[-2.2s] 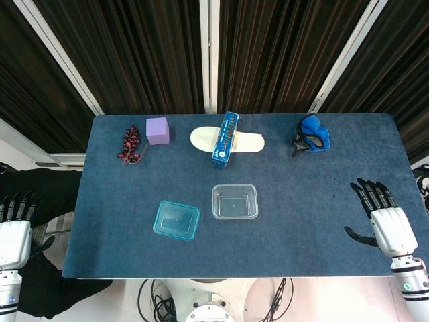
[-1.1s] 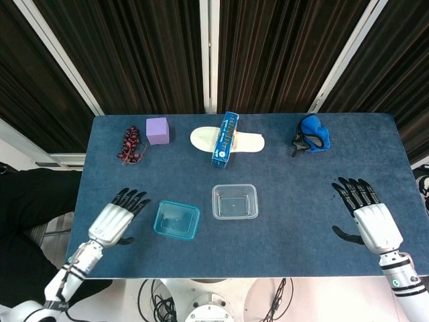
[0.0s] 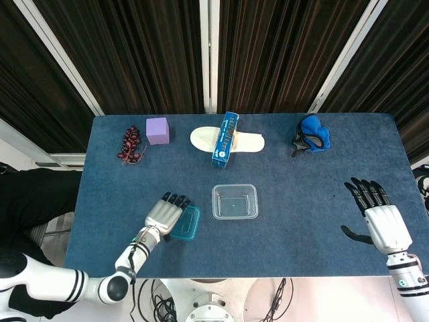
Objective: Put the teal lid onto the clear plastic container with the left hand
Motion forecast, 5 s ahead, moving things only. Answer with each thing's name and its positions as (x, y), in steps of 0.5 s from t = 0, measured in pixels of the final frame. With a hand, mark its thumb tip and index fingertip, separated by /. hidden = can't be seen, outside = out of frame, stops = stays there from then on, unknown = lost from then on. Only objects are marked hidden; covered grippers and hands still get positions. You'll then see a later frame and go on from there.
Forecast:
teal plastic lid: (176, 220) (177, 220) (182, 214) (205, 219) (229, 242) (224, 240) (225, 223) (238, 206) (239, 199) stops
left robot hand: (170, 240)/(190, 201) (170, 239)/(189, 201) (173, 233)/(191, 195) (194, 235)/(215, 199) (216, 253)/(243, 224) (212, 253)/(238, 224) (212, 237)/(237, 204) (228, 222)/(249, 185) (232, 215)/(252, 178) stops
right robot hand: (341, 226)/(345, 182) (342, 226)/(346, 182) (343, 225)/(346, 182) (346, 227)/(350, 183) (350, 230)/(356, 186) (351, 230)/(358, 186) (350, 230)/(356, 186) (350, 230)/(356, 186) (353, 232)/(359, 187) stops

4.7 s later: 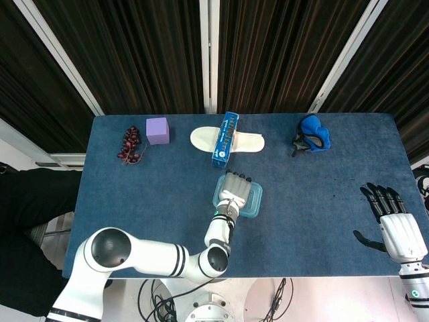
left robot hand: (232, 213)/(251, 178) (233, 212)/(252, 177) (234, 212)/(252, 177) (235, 212)/(255, 178) (234, 210)/(251, 176) (235, 211)/(252, 177) (235, 211)/(251, 175) (235, 212)/(252, 175) (229, 220)/(252, 187) (223, 221)/(246, 189) (221, 221)/(243, 190)
right robot hand: (353, 231)/(360, 187) (355, 231)/(362, 187) (357, 231)/(364, 187) (359, 231)/(367, 187) (359, 231)/(367, 188) (360, 232)/(369, 188) (361, 232)/(369, 188) (360, 233)/(369, 189) (356, 232)/(363, 189) stops

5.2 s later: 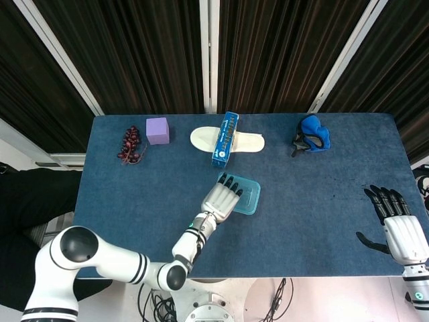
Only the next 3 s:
left robot hand: (221, 221)/(243, 190) (214, 227)/(237, 195) (207, 230)/(231, 200) (221, 232)/(246, 205) (230, 222)/(253, 193) (231, 217)/(253, 187) (230, 218)/(253, 187)

